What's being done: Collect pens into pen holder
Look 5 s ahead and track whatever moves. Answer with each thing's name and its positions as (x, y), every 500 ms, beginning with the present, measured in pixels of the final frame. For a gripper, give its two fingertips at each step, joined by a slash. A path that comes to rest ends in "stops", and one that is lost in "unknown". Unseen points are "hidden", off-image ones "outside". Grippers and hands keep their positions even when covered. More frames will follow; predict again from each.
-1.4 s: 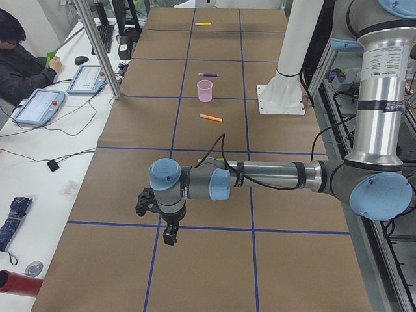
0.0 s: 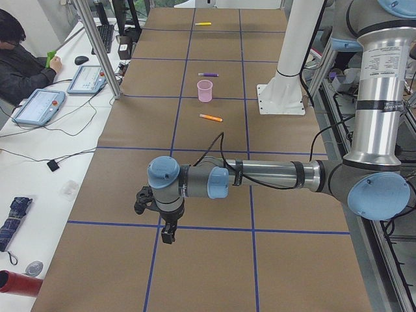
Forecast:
robot's left gripper: (172, 240)/(180, 217) (172, 237)/(180, 214) (163, 229)/(173, 207) (161, 222)/(172, 202) (160, 215)/(172, 196) (169, 189)/(176, 171) (186, 169)/(187, 153) (198, 160)/(197, 146) (198, 162)/(198, 149) (199, 164)/(199, 151) (200, 165)/(199, 154)

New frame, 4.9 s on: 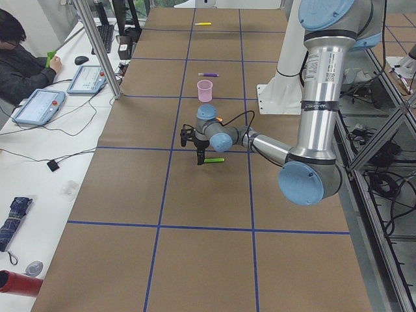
green pen: (211, 161) (211, 161) (211, 161) (211, 161) (211, 161) (211, 161) (211, 161) (211, 158) (207, 144) (204, 130) (193, 111)
robot's left gripper: (199, 165)/(199, 153) (200, 166)/(199, 156) (200, 165)/(200, 156) (202, 165)/(201, 156) (203, 165)/(202, 157) (203, 165)/(203, 158) (203, 165)/(203, 158) (203, 163)/(203, 160) (205, 159)/(205, 156) (198, 136)/(198, 133) (184, 106)/(185, 103)

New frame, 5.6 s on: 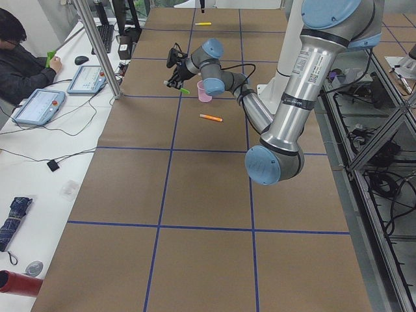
green pen: (177, 88) (179, 83) (182, 79) (183, 76) (183, 77) stops
robot's left gripper: (168, 87)/(169, 84) (173, 77)/(174, 74) (176, 75)/(176, 72) (176, 75)/(176, 72) (176, 76)/(176, 73) stops
robot's right gripper: (203, 14)/(202, 10) (203, 17)/(203, 12) (201, 18)/(200, 13) (201, 20)/(201, 15) (203, 24)/(202, 19) (203, 26)/(203, 22) (203, 27)/(203, 23) stops

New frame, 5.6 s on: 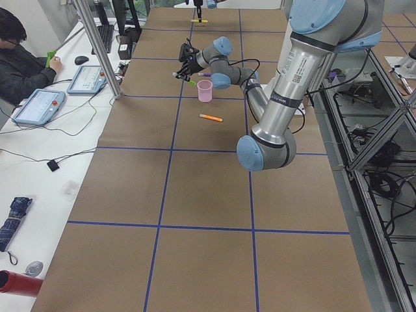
green pen: (185, 79) (189, 79) (194, 79) (198, 80) (200, 83) (201, 85) (203, 87) (204, 87) (204, 87) hidden hidden
yellow pen: (200, 21) (193, 16) (187, 11) (182, 7) (181, 6) (180, 5) (178, 3) (177, 0) (173, 1) (171, 14) (174, 23)
robot's left gripper: (176, 78)/(177, 75) (183, 74)/(183, 71) (187, 76)/(187, 74) (192, 78)/(192, 76) (193, 80)/(193, 77) (193, 82)/(193, 80) (193, 83)/(195, 74) (191, 78)/(194, 65) (189, 87)/(192, 75) (193, 98)/(198, 88) (198, 113)/(203, 103)
robot's right gripper: (201, 24)/(201, 23) (191, 17)/(191, 16) (185, 12)/(185, 11) (183, 10)/(183, 10) (182, 9)/(181, 9) (181, 9)/(181, 8) (179, 6)/(179, 6) (175, 1)/(175, 1) (173, 2)/(172, 2) (172, 17)/(171, 16) (177, 35)/(176, 35)

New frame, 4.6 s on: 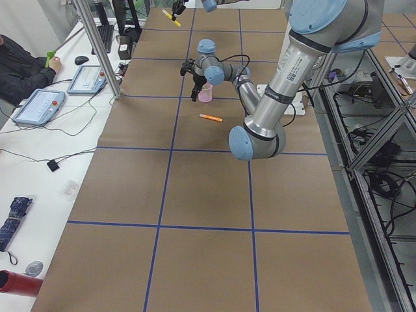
yellow pen: (171, 18) (175, 25) (178, 33) (182, 40) (183, 41) (183, 41) (183, 41) (183, 41) (182, 41) (180, 44) (177, 46)
orange pen: (211, 118) (211, 118) (211, 118) (211, 118) (211, 118) (211, 118) (211, 116) (212, 115) (210, 113) (197, 108) (186, 105)
robot's left gripper: (194, 102)/(200, 92) (198, 115)/(203, 105) (198, 120)/(203, 111) (202, 120)/(206, 111) (205, 121)/(208, 113) (206, 121)/(209, 115) (207, 120)/(209, 116) (208, 119)/(209, 117) (207, 115)/(208, 113) (197, 109)/(198, 107) (179, 107)/(180, 105)
robot's right gripper: (173, 22)/(172, 21) (179, 37)/(177, 37) (182, 41)/(180, 41) (183, 43)/(182, 43) (184, 43)/(182, 43) (185, 44)/(183, 44) (185, 45)/(183, 45) (185, 45)/(183, 44) (184, 44)/(183, 44) (183, 44)/(182, 44) (178, 53)/(176, 53)

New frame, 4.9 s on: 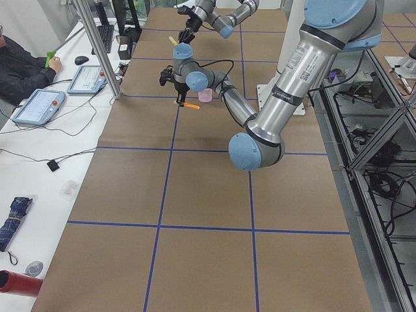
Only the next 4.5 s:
yellow pen: (177, 46) hidden hidden hidden hidden hidden hidden hidden hidden (203, 90)
orange pen: (187, 105) (183, 106) (179, 108) (176, 109) (177, 109) (177, 110) (177, 109) (177, 107) (177, 99) (177, 90)
robot's left gripper: (182, 107)/(183, 104) (173, 107)/(174, 105) (172, 110)/(173, 107) (172, 111)/(173, 108) (172, 112)/(173, 109) (172, 112)/(173, 109) (172, 112)/(173, 109) (172, 109)/(173, 107) (167, 98)/(168, 96) (171, 92)/(172, 89)
robot's right gripper: (179, 50)/(177, 49) (183, 68)/(181, 68) (191, 77)/(189, 77) (195, 80)/(193, 79) (198, 82)/(196, 81) (201, 84)/(199, 83) (203, 83)/(198, 81) (205, 76)/(195, 74) (197, 69)/(188, 65) (188, 61)/(181, 58)

